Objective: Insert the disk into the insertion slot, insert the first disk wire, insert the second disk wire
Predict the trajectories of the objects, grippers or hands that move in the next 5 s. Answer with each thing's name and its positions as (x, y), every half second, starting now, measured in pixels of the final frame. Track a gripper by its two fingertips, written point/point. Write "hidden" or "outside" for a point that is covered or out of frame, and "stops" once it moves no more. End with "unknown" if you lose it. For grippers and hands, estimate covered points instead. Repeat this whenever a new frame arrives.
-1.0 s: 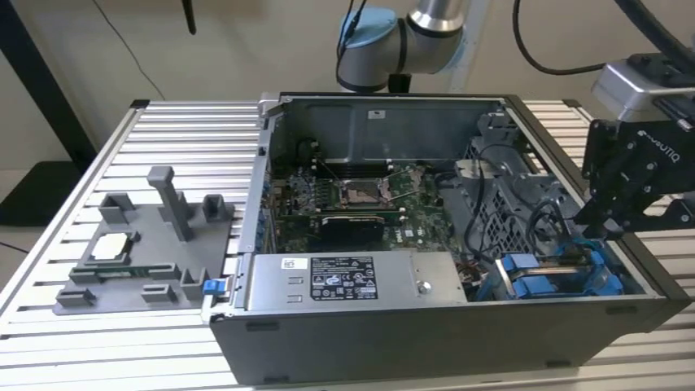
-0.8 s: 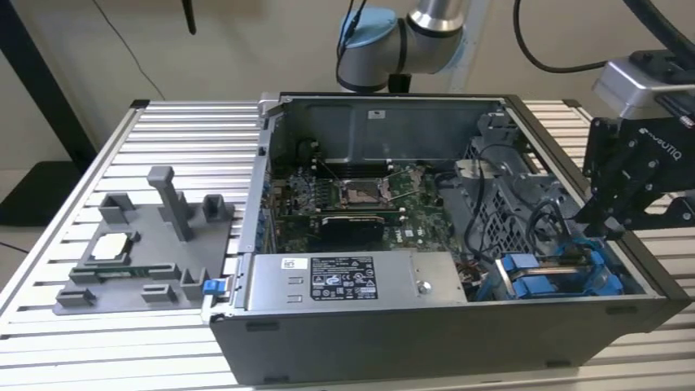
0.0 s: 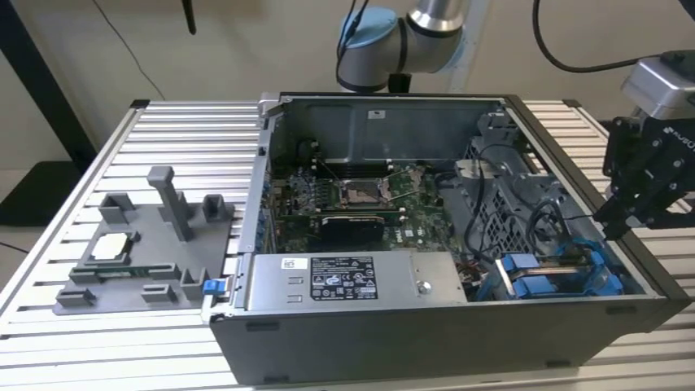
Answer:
black disk wire: (553, 224) (553, 223) (553, 223) (553, 222) (553, 222) (550, 218) (547, 216) (543, 215) (541, 217) stops
gripper: (590, 189)/(643, 256) (598, 193)/(652, 262) (598, 193)/(650, 262) (611, 231)/(611, 231) (611, 231)/(611, 231) (606, 226)/(606, 226) (597, 219)/(597, 219) (582, 217)/(582, 217) (561, 217)/(561, 217) (556, 222)/(556, 222) (556, 228)/(556, 228)

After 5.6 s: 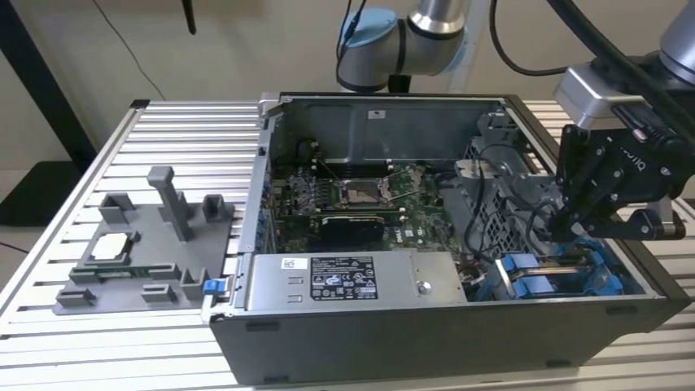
gripper: (559, 236)/(559, 236) (559, 237)/(559, 237) (558, 238)/(558, 238) (558, 239)/(558, 239) (558, 240)/(558, 240) (557, 242)/(557, 242) (556, 245)/(556, 245) (555, 248)/(555, 248) stops

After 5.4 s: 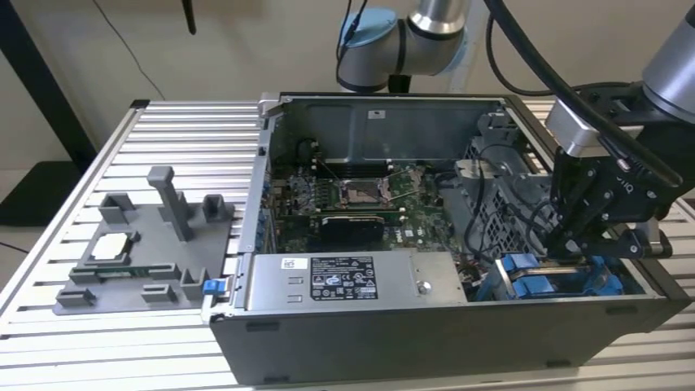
gripper: (555, 252)/(555, 252) (555, 253)/(555, 253) (558, 254)/(558, 254) (559, 251)/(559, 251) (560, 249)/(560, 249) (560, 250)/(560, 250) (558, 251)/(558, 251) (556, 253)/(556, 253) (543, 217)/(583, 284) (550, 205)/(593, 273) (558, 192)/(604, 260)

